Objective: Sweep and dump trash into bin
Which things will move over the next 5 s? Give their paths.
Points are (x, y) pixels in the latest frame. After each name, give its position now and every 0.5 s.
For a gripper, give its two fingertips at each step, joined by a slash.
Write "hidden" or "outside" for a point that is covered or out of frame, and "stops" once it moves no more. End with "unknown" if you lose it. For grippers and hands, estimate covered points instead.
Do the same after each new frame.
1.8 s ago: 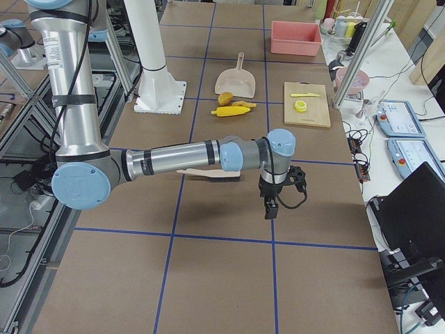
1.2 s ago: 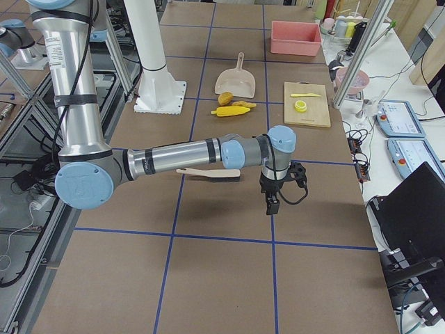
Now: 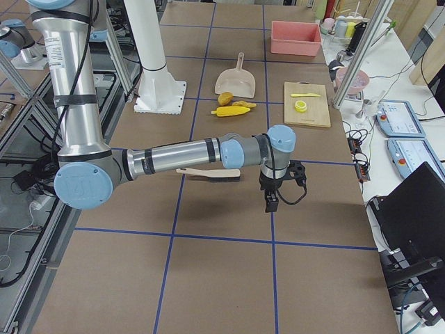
beige hand brush with black bristles: (213, 175) (213, 175) (213, 175) (213, 175) (213, 175) (213, 175) (213, 175) (213, 175) (213, 175) (213, 175) (215, 162)
robot's left gripper: outside outside outside (263, 11)/(252, 14) (258, 24)/(244, 25) (245, 29)/(231, 29) (240, 32)/(226, 30) (247, 41)/(232, 40) (250, 55)/(236, 55) (249, 62)/(235, 62) (247, 69)/(233, 69)
robot's right gripper: (263, 191)/(268, 211) (264, 187)/(268, 207) (255, 171)/(256, 190) (232, 157)/(229, 175) (212, 158)/(208, 176) (203, 155)/(199, 172) (196, 161)/(193, 177) (191, 163)/(188, 180) (187, 166)/(185, 181) (187, 171)/(187, 175) (190, 164)/(190, 169)

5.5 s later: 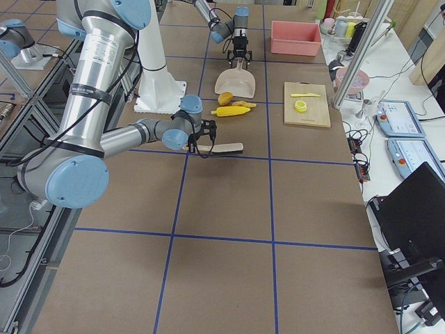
beige hand brush with black bristles: (218, 149) (220, 133) (222, 117) (222, 114) (223, 111) (224, 107) (226, 103) (227, 102) (229, 100) (230, 96) (231, 90)
yellow corn cob: (231, 111) (231, 111) (231, 111) (231, 110) (232, 108) (232, 104) (232, 101) (232, 100) (231, 99) (229, 95) (228, 92)
yellow-brown toy potato: (225, 98) (225, 98) (225, 98) (225, 98) (224, 97) (224, 96) (224, 95) (224, 94) (224, 92) (224, 87) (224, 84)
tan toy ginger root: (244, 104) (244, 104) (244, 104) (244, 104) (244, 103) (245, 100) (246, 98) (246, 98) (247, 96) (248, 90) (248, 88)
robot's right gripper: (192, 148)/(192, 153) (197, 131)/(197, 135) (198, 116)/(198, 120) (198, 113)/(198, 116) (201, 108)/(201, 112) (203, 105)/(203, 109) (204, 101)/(204, 105) (205, 101)/(206, 105) (206, 100)/(206, 104) (208, 96)/(209, 99) (210, 92)/(211, 95)

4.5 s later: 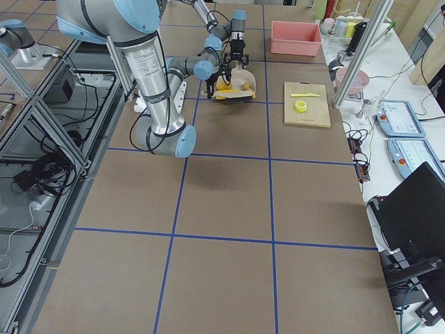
beige hand brush with black bristles: (230, 95) (231, 90) (233, 85) (234, 85) (236, 87) (236, 106) (236, 129) (236, 151) (236, 165) (235, 177) (234, 189)
beige dustpan: (236, 81) (236, 81) (236, 81) (236, 81) (236, 81) (236, 81) (236, 81) (236, 81) (241, 76) (248, 71) (255, 65)
yellow corn cob: (229, 95) (228, 92) (227, 89) (227, 88) (227, 88) (228, 87) (228, 87) (228, 86) (234, 82) (240, 77) (247, 73)
yellow-brown toy potato: (224, 86) (224, 84) (225, 81) (225, 80) (225, 80) (225, 81) (224, 81) (223, 82) (229, 78) (235, 73) (241, 68)
tan toy ginger root: (248, 90) (248, 88) (247, 85) (247, 84) (246, 83) (246, 83) (246, 84) (246, 84) (252, 78) (258, 71) (265, 65)
robot's left gripper: (240, 75)/(226, 74) (240, 75)/(227, 74) (240, 75)/(227, 74) (240, 75)/(227, 74) (240, 75)/(227, 74) (240, 75)/(227, 74) (239, 75)/(227, 75) (237, 76)/(230, 76) (237, 76)/(232, 76) (241, 70)/(236, 71) (252, 61)/(247, 62)
robot's right gripper: (209, 95)/(209, 99) (210, 92)/(211, 95) (212, 85)/(212, 89) (213, 81)/(213, 84) (214, 85)/(215, 88) (207, 95)/(208, 99) (211, 113)/(212, 116) (211, 149)/(211, 153) (207, 173)/(207, 178) (207, 183)/(207, 188) (207, 185)/(206, 190)

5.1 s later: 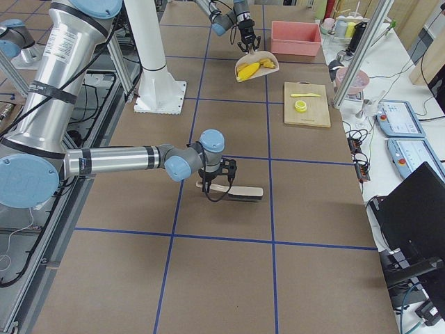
beige dustpan: (256, 64) (266, 60) (272, 47) (277, 35) (282, 24) (284, 20) (284, 19) (286, 16) (281, 19) (275, 24) (269, 29)
yellow corn cob: (248, 72) (261, 66) (282, 57) (302, 47) (315, 65) (318, 76) (317, 74) stops
yellow-brown toy potato: (243, 68) (253, 63) hidden hidden hidden hidden hidden (287, 39) hidden hidden hidden
tan toy ginger root: (266, 63) (274, 60) hidden hidden hidden hidden hidden (297, 36) (298, 37) stops
robot's left gripper: (253, 60)/(248, 61) (256, 58)/(251, 59) (258, 50)/(256, 50) (265, 37)/(264, 37) (268, 26)/(268, 26) (267, 25)/(268, 24) (266, 21)/(269, 19) (268, 18)/(272, 15) (267, 14)/(268, 11) (260, 20)/(258, 19) (257, 29)/(253, 29)
robot's right gripper: (207, 185)/(206, 191) (206, 187)/(205, 192) (206, 188)/(205, 193) (205, 189)/(204, 195) (205, 186)/(204, 198) (209, 180)/(206, 199) (211, 182)/(210, 202) (212, 197)/(214, 219) (211, 205)/(213, 227) (211, 209)/(214, 232) (213, 208)/(215, 231)

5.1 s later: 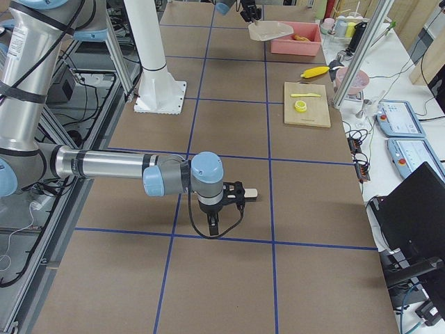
beige dustpan: (268, 30) (252, 51) (242, 63) (237, 70) (232, 76) stops
robot's left gripper: (256, 31)/(252, 32) (246, 50)/(241, 51) (238, 63)/(233, 63) (234, 70)/(229, 70) (233, 71)/(228, 71) (235, 69)/(226, 69) (243, 51)/(229, 52) (261, 25)/(249, 31) (265, 12)/(256, 20) (258, 6)/(254, 11) outside

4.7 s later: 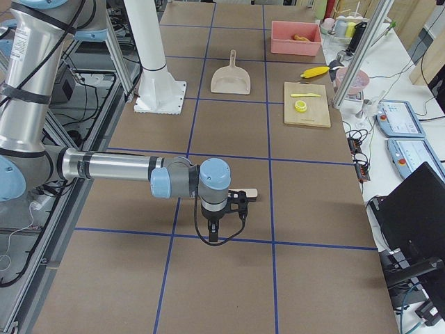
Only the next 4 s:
robot's left gripper: (253, 3)/(250, 7) outside outside outside/(237, 1) stops

